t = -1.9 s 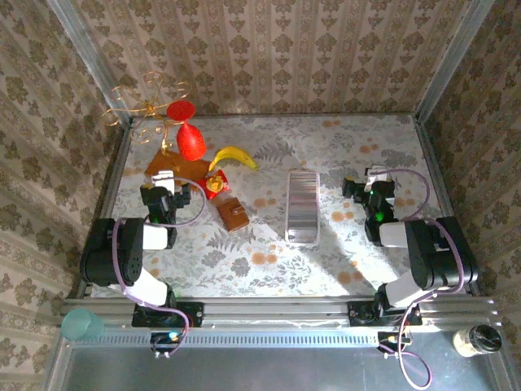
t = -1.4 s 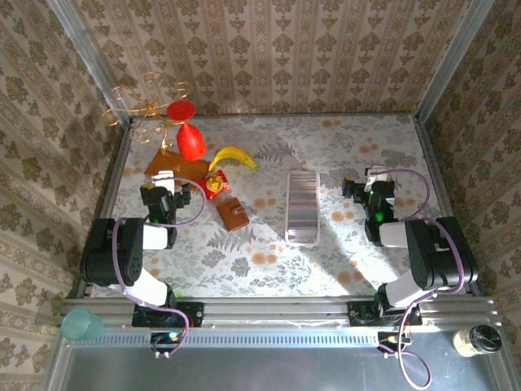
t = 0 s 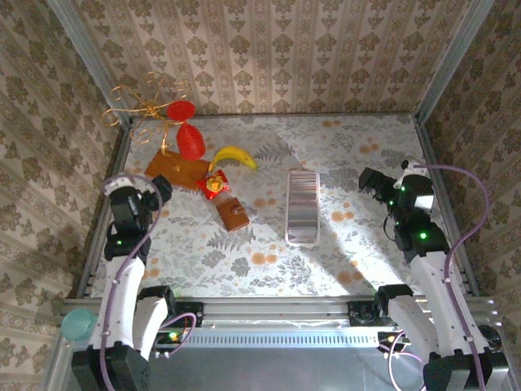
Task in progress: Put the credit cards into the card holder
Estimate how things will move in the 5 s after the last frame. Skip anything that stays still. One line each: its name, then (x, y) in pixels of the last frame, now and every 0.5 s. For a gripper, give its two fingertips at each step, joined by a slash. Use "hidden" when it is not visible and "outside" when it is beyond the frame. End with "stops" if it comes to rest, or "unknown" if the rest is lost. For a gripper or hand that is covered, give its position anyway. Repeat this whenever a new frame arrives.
brown leather card holder: (233, 214) (233, 214) (234, 215) (237, 219) (239, 221) (240, 220) (242, 216) (242, 212) (243, 213) (243, 215) (243, 219)
robot's left gripper: (134, 195)/(159, 178) (197, 226)/(213, 213) (209, 222)/(221, 210) (207, 222)/(220, 211) (216, 226)/(224, 217) (231, 222)/(233, 219) (234, 216)/(235, 216) (235, 211)/(235, 211) (235, 210)/(235, 210) (236, 212)/(236, 212) (235, 217)/(236, 217)
robot's right gripper: (369, 171)/(396, 182) (276, 188)/(292, 186) (237, 202)/(244, 201) (240, 208)/(245, 208) (248, 217)/(251, 217) (248, 217)/(251, 217) (249, 209)/(259, 210) (242, 213)/(250, 213) (243, 213)/(251, 214) (250, 212)/(250, 212) (267, 217)/(267, 217)

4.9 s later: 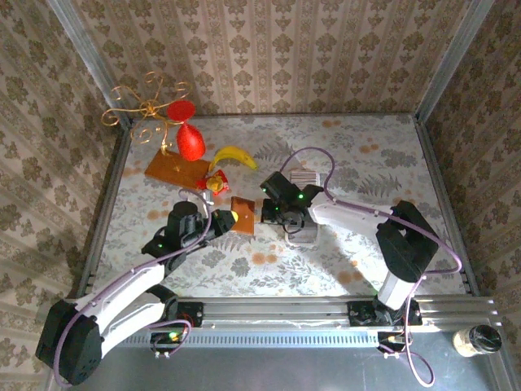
brown leather card holder: (243, 216) (244, 233) (241, 236) (237, 238) (236, 240) (239, 241) (241, 243) (244, 244) (248, 245) stops
robot's left gripper: (235, 214)/(235, 214) (235, 232)/(240, 230) (223, 238)/(239, 231) (223, 237)/(232, 233) (219, 241)/(223, 239) (222, 242)/(222, 242) (225, 243)/(225, 243) (227, 243)/(228, 243) (231, 244)/(232, 244) stops
robot's right gripper: (269, 217)/(269, 217) (257, 227)/(257, 227) (249, 225)/(249, 225) (252, 226)/(252, 226) (273, 227)/(273, 227) (275, 228)/(277, 228) (261, 228)/(276, 227) (253, 245)/(263, 244) (256, 249)/(267, 248) (244, 247)/(256, 248) (239, 245)/(249, 247)

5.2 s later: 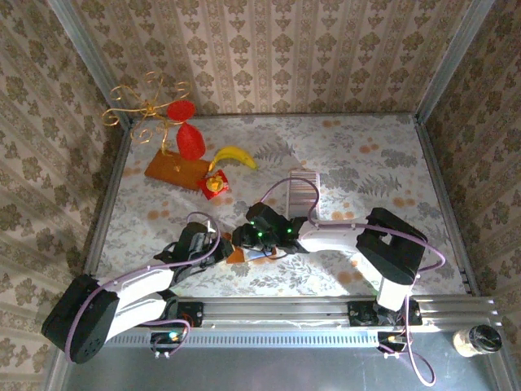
robot's left gripper: (230, 247)/(233, 245) (220, 247)/(229, 243) (213, 246)/(215, 245) (194, 247)/(198, 245) (186, 242)/(197, 236) (213, 240)/(226, 234) (230, 240)/(234, 239) (224, 242)/(236, 238) (226, 238)/(229, 237) (235, 239)/(237, 238) (232, 247)/(233, 247)
robot's right gripper: (235, 241)/(245, 243) (231, 239)/(240, 242) (230, 241)/(239, 244) (215, 239)/(224, 242) (222, 226)/(232, 228) (269, 207)/(283, 205) (301, 229)/(308, 207) (304, 239)/(304, 209) (300, 234)/(298, 205) (300, 234)/(297, 211) (302, 230)/(300, 220)

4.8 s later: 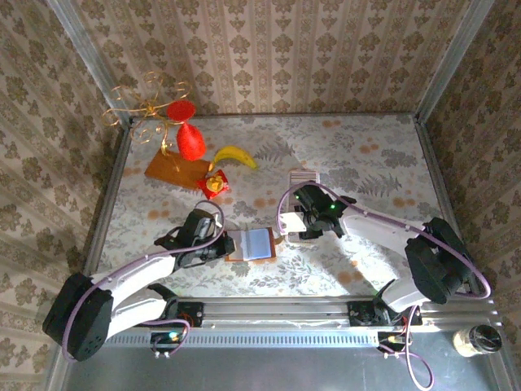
gold credit card: hidden hidden hidden hidden (261, 243) (249, 243) stops
robot's left gripper: (233, 246)/(234, 245) (231, 248)/(232, 248) (230, 250)/(230, 250) (227, 250)/(233, 248) (222, 249)/(232, 246) (216, 253)/(224, 251) stops
robot's right gripper: (301, 232)/(299, 216) (302, 229)/(301, 225) (302, 225)/(302, 225) (283, 216)/(283, 216) (261, 236)/(261, 236) (253, 236)/(253, 236) (249, 237)/(249, 237) (248, 236)/(248, 236) (252, 238)/(252, 238) (255, 238)/(255, 238) (250, 236)/(250, 236)

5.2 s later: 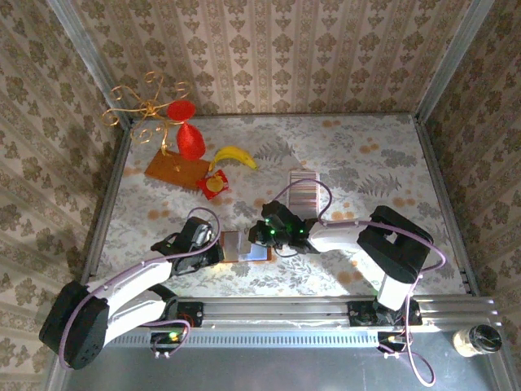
robot's left gripper: (220, 254)/(222, 253) (218, 254)/(225, 252) (219, 249)/(227, 247) (225, 251)/(230, 250) (225, 250)/(228, 250) (226, 250)/(228, 250) (226, 250)/(228, 250) (226, 250)/(229, 250) (223, 249)/(232, 248) (215, 249)/(226, 247) (213, 252)/(220, 251)

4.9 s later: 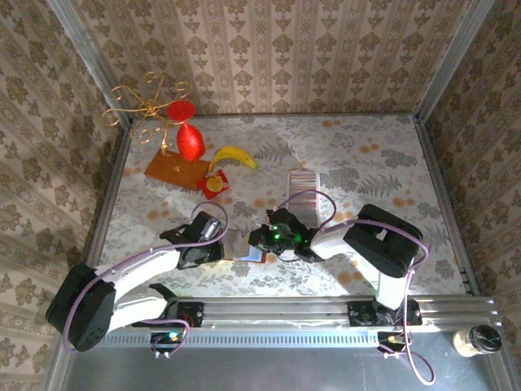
brown leather card holder: (242, 245) (241, 244) (243, 243) (245, 242) (249, 241) (258, 240) (261, 240) (260, 242) (259, 243) (257, 244) (253, 244)
gold credit card: (242, 245) (240, 244) (240, 243) (241, 242) (243, 241) (248, 240) (251, 242) (256, 243) (260, 244) hidden hidden
robot's left gripper: (213, 252)/(220, 251) (214, 252)/(218, 251) (218, 251)/(220, 250) (219, 250)/(221, 250) (223, 249)/(225, 249) (232, 247)/(234, 247) (233, 248)/(235, 248) (233, 256)/(236, 256) (225, 252)/(230, 250) stops
robot's right gripper: (249, 241)/(249, 241) (247, 240)/(247, 240) (247, 239)/(247, 239) (245, 237)/(248, 239) (246, 238)/(250, 239) (252, 238)/(256, 239) (249, 237)/(254, 238) (251, 241)/(261, 242) (261, 244)/(261, 244) (258, 245)/(258, 245) (252, 246)/(252, 246)

